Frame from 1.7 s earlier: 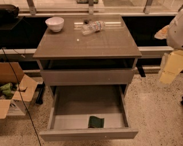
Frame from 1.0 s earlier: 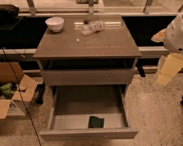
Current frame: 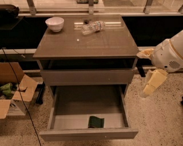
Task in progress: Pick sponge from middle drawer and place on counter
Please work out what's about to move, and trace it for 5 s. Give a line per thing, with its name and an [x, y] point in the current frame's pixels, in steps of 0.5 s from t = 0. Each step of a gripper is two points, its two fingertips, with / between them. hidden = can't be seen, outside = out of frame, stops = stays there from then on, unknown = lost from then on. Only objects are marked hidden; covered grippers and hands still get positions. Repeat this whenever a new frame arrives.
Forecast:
robot gripper with yellow fingers: [142, 96]/[137, 55] [139, 99]/[136, 59] [128, 105]/[130, 68] [117, 113]/[122, 81] [112, 121]/[116, 95] [110, 122]/[116, 98] [105, 121]/[113, 100] [100, 122]/[110, 105] [97, 123]/[108, 108] [95, 123]/[105, 109] [91, 124]/[101, 111]

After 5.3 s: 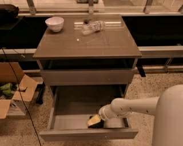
green and yellow sponge: [96, 123] [97, 122] [98, 122] [98, 120] [98, 115] [98, 108] [105, 98] [123, 73] [129, 62] [128, 56] [124, 42]
robot gripper with yellow fingers: [88, 124]/[98, 112] [90, 123]/[97, 114] [91, 123]/[96, 116] [91, 121]/[96, 115] [90, 116]/[97, 109] [91, 110]/[97, 101] [99, 102]/[104, 90] [116, 79]/[123, 63] [121, 68]/[129, 51] [120, 63]/[126, 45] [114, 49]/[118, 31]

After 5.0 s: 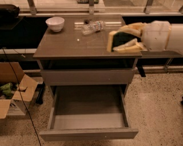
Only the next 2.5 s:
green and yellow sponge: [124, 42] [115, 35] [112, 34] [114, 36] [116, 35] [116, 34]
robot gripper with yellow fingers: [114, 49]/[118, 31] [108, 41]/[111, 24] [106, 41]/[109, 25] [108, 41]/[111, 27] [110, 40]/[113, 27] [111, 39]/[114, 26]

